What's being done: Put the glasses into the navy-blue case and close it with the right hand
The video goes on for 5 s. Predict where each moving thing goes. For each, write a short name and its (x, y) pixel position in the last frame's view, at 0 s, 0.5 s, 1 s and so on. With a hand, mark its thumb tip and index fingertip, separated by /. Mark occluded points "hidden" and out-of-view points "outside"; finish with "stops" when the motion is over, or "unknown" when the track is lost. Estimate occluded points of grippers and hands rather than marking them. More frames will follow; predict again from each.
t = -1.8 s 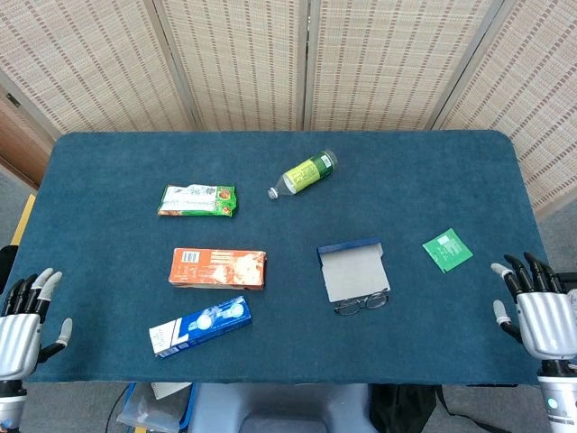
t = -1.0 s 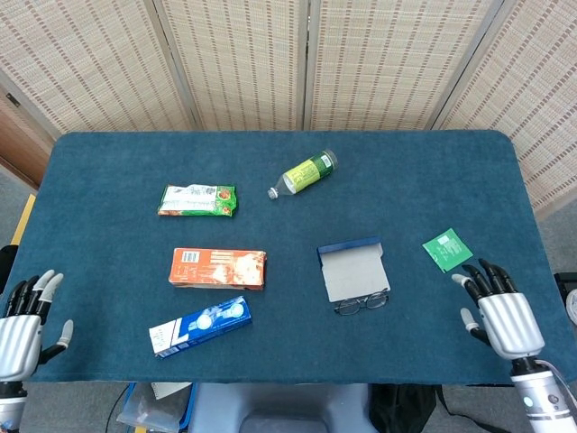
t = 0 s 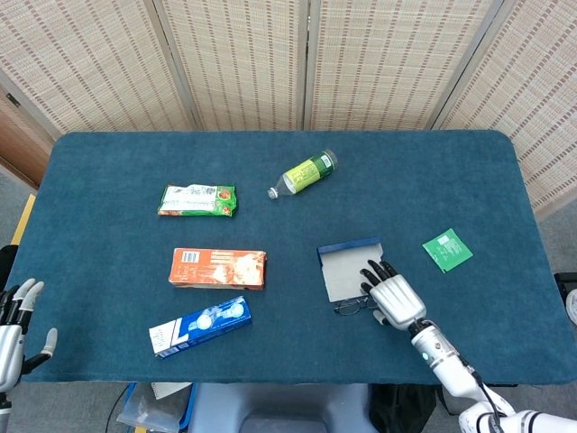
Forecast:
black-framed glasses: (362, 303) (362, 303) (359, 301) (358, 297) (358, 283) (357, 270) (350, 261) stops
left robot hand: (53, 329)/(42, 283) (52, 330)/(41, 284) (52, 331)/(41, 285) (51, 332)/(39, 286) (50, 333)/(38, 286) (50, 333)/(38, 287) (51, 333)/(39, 287) (51, 333)/(40, 287) (49, 335)/(38, 289) (45, 336)/(34, 290) (44, 337)/(32, 291)
right robot hand: (375, 313)/(362, 288) (365, 311)/(353, 289) (361, 307)/(351, 287) (359, 300)/(351, 284) (359, 286)/(352, 272) (359, 274)/(352, 260) (362, 274)/(349, 249) (368, 275)/(349, 233) (365, 267)/(344, 219) (356, 257)/(338, 209) (352, 260)/(332, 211)

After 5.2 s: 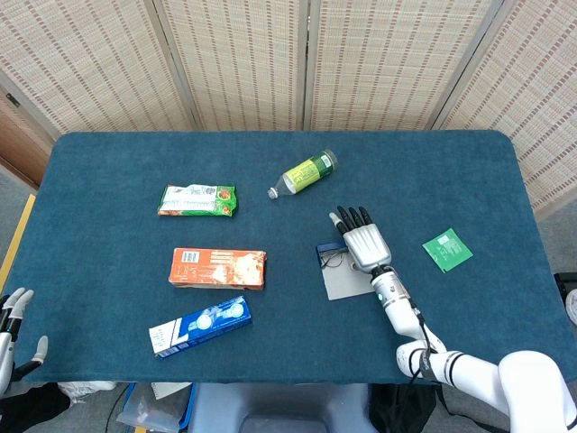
black-framed glasses: (346, 258) (345, 257) (342, 253) (342, 253) (342, 253) (342, 253) (342, 253) (340, 250) (335, 246) stops
navy-blue glasses case: (352, 268) (352, 267) (349, 265) (349, 265) (349, 265) (349, 265) (349, 265) (347, 263) (342, 257) (339, 251) (339, 248)
right robot hand: (352, 264)/(330, 214) (346, 261)/(323, 212) (345, 259)/(322, 209) (354, 268)/(331, 218) (374, 283)/(355, 236) (379, 291)/(360, 246) (378, 290)/(359, 245) (376, 287)/(356, 243) (370, 278)/(352, 236) (360, 270)/(351, 241) (355, 266)/(352, 247)

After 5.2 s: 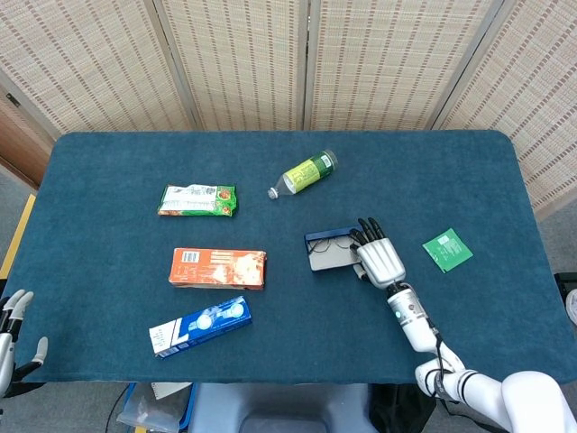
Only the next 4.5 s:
black-framed glasses: (333, 244) (334, 246) (357, 279) (362, 283) hidden hidden hidden hidden hidden hidden
navy-blue glasses case: (339, 248) (342, 253) (362, 283) (364, 280) (364, 279) (364, 279) (364, 279) (362, 275) (358, 271) (358, 271)
left robot hand: (44, 338)/(32, 293) (48, 337)/(36, 292) (53, 335)/(42, 290) (49, 337)/(37, 291) (47, 338)/(35, 292) (47, 337)/(37, 291) (50, 335)/(39, 289) (49, 336)/(38, 290) (48, 335)/(37, 289) (60, 327)/(51, 281)
right robot hand: (354, 265)/(352, 247) (358, 272)/(353, 253) (384, 302)/(380, 282) (386, 286)/(381, 270) (380, 273)/(372, 250) (384, 275)/(369, 235) (391, 285)/(375, 241) (382, 286)/(366, 247) (381, 283)/(366, 237) (449, 285)/(447, 235)

